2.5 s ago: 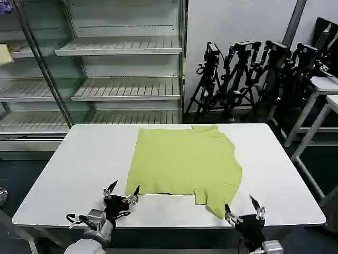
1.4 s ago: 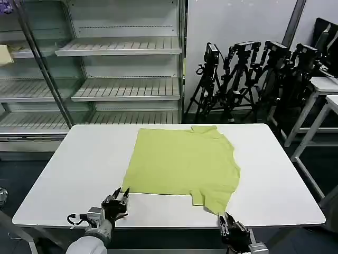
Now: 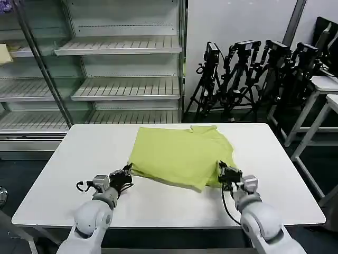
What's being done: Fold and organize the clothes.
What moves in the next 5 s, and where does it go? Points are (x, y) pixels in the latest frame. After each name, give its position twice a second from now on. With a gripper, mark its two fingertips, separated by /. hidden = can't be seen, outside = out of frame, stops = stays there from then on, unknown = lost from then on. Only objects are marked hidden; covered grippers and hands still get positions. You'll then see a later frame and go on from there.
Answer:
lime green T-shirt: (183, 156) (182, 151) (182, 151) (181, 151) (180, 152) (179, 153) (180, 159) (180, 173) (180, 181) stops
robot's left gripper: (130, 162)/(130, 162) (122, 160)/(138, 160) (117, 158)/(134, 158) (123, 163)/(126, 164) (125, 168)/(125, 168) (123, 169)/(124, 169) (124, 179)/(124, 179) (118, 197)/(118, 197) (97, 202)/(117, 206) (97, 182)/(118, 187) (114, 161)/(132, 166)
robot's right gripper: (216, 151)/(216, 151) (207, 149)/(223, 145) (212, 152)/(228, 148) (224, 167)/(224, 167) (227, 174)/(227, 174) (229, 177)/(229, 177) (236, 186)/(236, 186) (242, 200)/(242, 200) (233, 211)/(253, 205) (231, 179)/(251, 175) (216, 147)/(233, 146)

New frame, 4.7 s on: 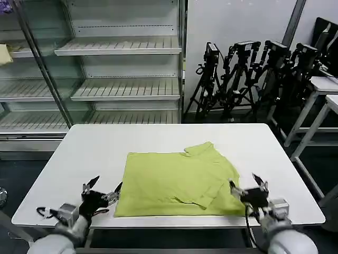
lime green T-shirt: (181, 183) (181, 183) (181, 183) (181, 183) (181, 183) (180, 183) (179, 183) (178, 185) (177, 188) (177, 190) (177, 191)
robot's left gripper: (103, 173)/(122, 178) (117, 154)/(134, 159) (118, 149)/(133, 153) (125, 149)/(126, 149) (128, 152)/(128, 152) (130, 152)/(130, 152) (129, 151)/(129, 151) (129, 153)/(129, 153) (127, 160)/(127, 160) (127, 166)/(127, 166) (126, 170)/(126, 170)
robot's right gripper: (226, 162)/(245, 160) (211, 142)/(227, 141) (208, 141)/(224, 140) (214, 143)/(214, 143) (212, 145)/(212, 145) (211, 144)/(211, 144) (213, 145)/(213, 145) (217, 150)/(217, 150) (218, 161)/(218, 161) (220, 168)/(220, 168) (221, 172)/(221, 172)

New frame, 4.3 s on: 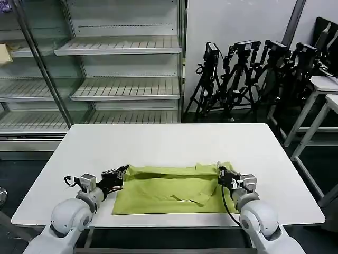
lime green T-shirt: (177, 190) (177, 191) (177, 191) (176, 192) (176, 192) (176, 192) (172, 192) (168, 191) (151, 189) (133, 186) (136, 187)
robot's left gripper: (127, 165)/(127, 165) (126, 168)/(127, 168) (124, 173)/(124, 173) (116, 176)/(132, 181) (111, 178)/(129, 179) (122, 188)/(122, 188) (129, 190)/(129, 190) (112, 181)/(112, 181) (67, 162)/(67, 162) (97, 161)/(97, 161) (130, 170)/(130, 170)
robot's right gripper: (219, 167)/(219, 167) (221, 170)/(221, 170) (222, 174)/(222, 174) (216, 178)/(233, 175) (222, 178)/(241, 176) (224, 182)/(244, 179) (221, 184)/(241, 181) (220, 183)/(240, 180) (223, 180)/(242, 177) (230, 178)/(251, 175) (235, 176)/(257, 173)

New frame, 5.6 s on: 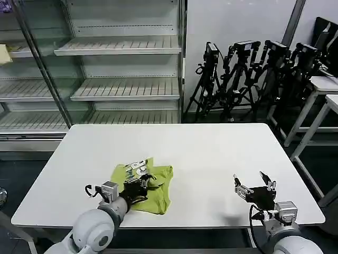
lime green T-shirt: (140, 187) (140, 187) (141, 189) (141, 189) (141, 189) (143, 188) (145, 189) (100, 181) (70, 176) (97, 176) (142, 175)
robot's left gripper: (151, 173)/(151, 173) (149, 169)/(167, 173) (143, 159)/(161, 164) (114, 170)/(132, 172) (115, 178)/(122, 177) (123, 180)/(123, 180) (126, 181)/(126, 181) (97, 172)/(97, 172) (44, 149)/(44, 149) (127, 177)/(127, 177) (145, 159)/(166, 163)
robot's right gripper: (237, 175)/(258, 172) (237, 175)/(259, 172) (236, 174)/(257, 172) (236, 173)/(257, 170) (236, 174)/(257, 171) (237, 175)/(258, 172) (236, 175)/(257, 172) (232, 174)/(253, 171) (228, 175)/(249, 172) (232, 174)/(253, 171) (237, 170)/(259, 167)

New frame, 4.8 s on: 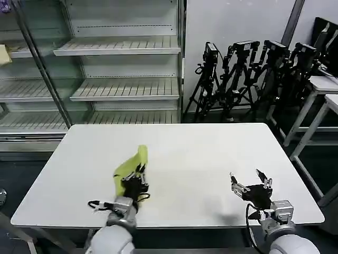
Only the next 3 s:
lime green T-shirt: (130, 174) (156, 178) (167, 187) stops
robot's left gripper: (144, 162)/(144, 162) (166, 159)/(187, 163) (163, 144)/(183, 148) (125, 145)/(145, 150) (109, 150)/(129, 155) (106, 152)/(126, 157) (105, 151)/(125, 157)
robot's right gripper: (233, 173)/(254, 169) (247, 163)/(269, 160) (251, 154)/(274, 151) (236, 155)/(256, 151) (224, 157)/(244, 153) (223, 152)/(242, 149) (222, 150)/(241, 147)

